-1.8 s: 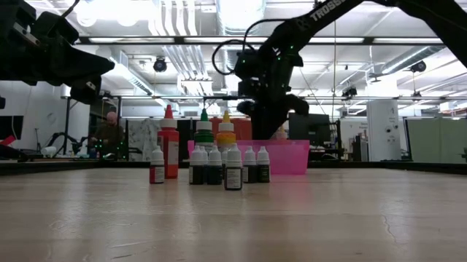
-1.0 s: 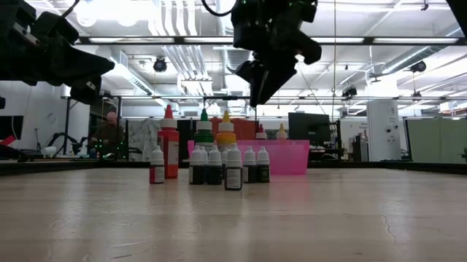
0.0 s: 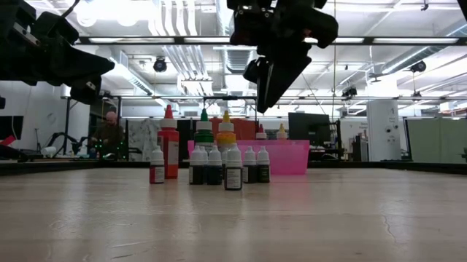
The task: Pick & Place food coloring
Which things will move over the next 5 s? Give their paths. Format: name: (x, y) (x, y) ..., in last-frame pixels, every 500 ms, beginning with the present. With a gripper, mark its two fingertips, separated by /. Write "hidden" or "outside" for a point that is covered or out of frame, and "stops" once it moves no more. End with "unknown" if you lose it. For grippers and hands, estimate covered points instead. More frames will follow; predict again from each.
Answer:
small dark green food coloring bottle: (263, 164) (263, 164) (263, 164) (263, 164) (263, 164) (263, 164) (263, 164) (263, 164) (263, 164) (267, 154) (270, 120)
robot's right gripper: (270, 105)/(263, 110) (276, 112)/(267, 117) (270, 117)/(262, 123) (267, 121)/(260, 126) (270, 141)/(261, 143) (269, 151)/(260, 153) (267, 157)/(258, 158) (265, 159)/(257, 159) (264, 160)/(260, 160) (268, 149)/(266, 150) (271, 113)/(269, 114)

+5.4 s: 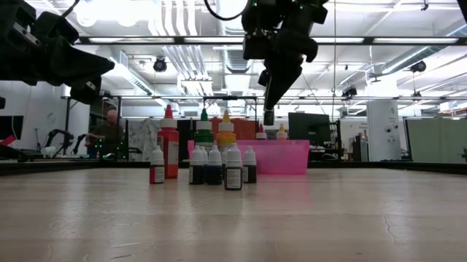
small dark green food coloring bottle: (269, 112) (274, 119) (278, 130) hidden hidden hidden hidden hidden hidden hidden hidden
robot's right gripper: (269, 108)/(268, 110) (273, 118)/(273, 118) (276, 131)/(276, 131) (273, 139)/(272, 139) (268, 140)/(267, 140) (269, 154)/(267, 153) (262, 152)/(261, 151) (261, 156)/(260, 155) stops

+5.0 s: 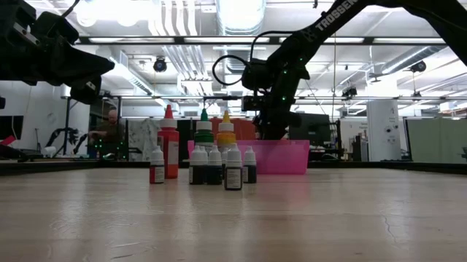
robot's right gripper: (261, 156)/(260, 156) (261, 156)/(259, 155) (262, 150)/(259, 150) (263, 130)/(261, 130) (262, 110)/(259, 112) (258, 99)/(252, 102) (261, 84)/(254, 91) (256, 82)/(250, 90) (253, 112)/(245, 119) (256, 140)/(249, 142) (256, 153)/(248, 153)

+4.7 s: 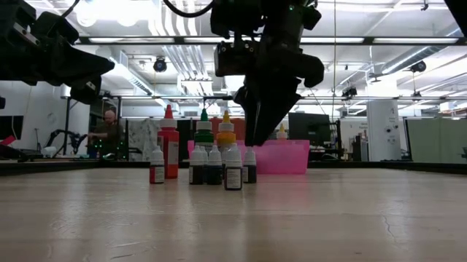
small dark food coloring bottle: (250, 164) (250, 164) (250, 164) (250, 149) (250, 133) (255, 120) (267, 110) (275, 112) (276, 129) (273, 139) hidden
robot's right gripper: (258, 143)/(251, 144) (253, 158)/(245, 158) (253, 161)/(246, 160) (251, 161)/(247, 161) (250, 156)/(248, 156) (255, 100)/(253, 102) (268, 102)/(267, 103) (275, 112)/(274, 113) (275, 129)/(273, 128) (273, 137)/(269, 136) (270, 147)/(267, 147)

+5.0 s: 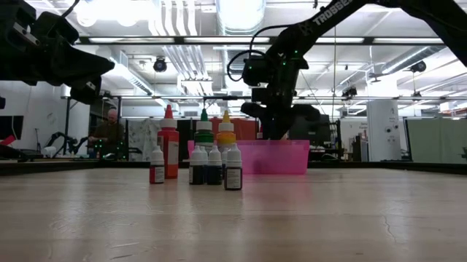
robot's right gripper: (270, 147)/(267, 147) (272, 153)/(269, 153) (272, 158)/(269, 157) (270, 158)/(267, 157) (270, 158)/(267, 157) (272, 159)/(265, 157) (270, 158)/(264, 157) (267, 158)/(260, 155) (268, 158)/(260, 155) (265, 142)/(258, 140) (256, 118)/(252, 117)

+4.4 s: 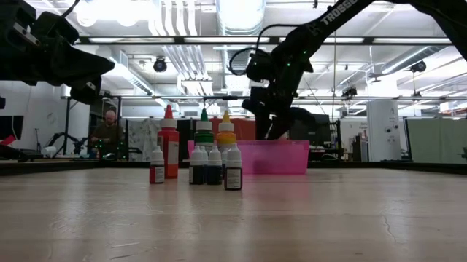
robot's right gripper: (265, 147)/(258, 144) (258, 122)/(254, 121) (258, 105)/(256, 106) (285, 93)/(281, 95) (297, 84)/(290, 86) (300, 55)/(293, 60) (273, 45)/(264, 53) (250, 51)/(239, 63) (251, 90)/(238, 101) (246, 127)/(233, 134) (253, 143)/(240, 147)

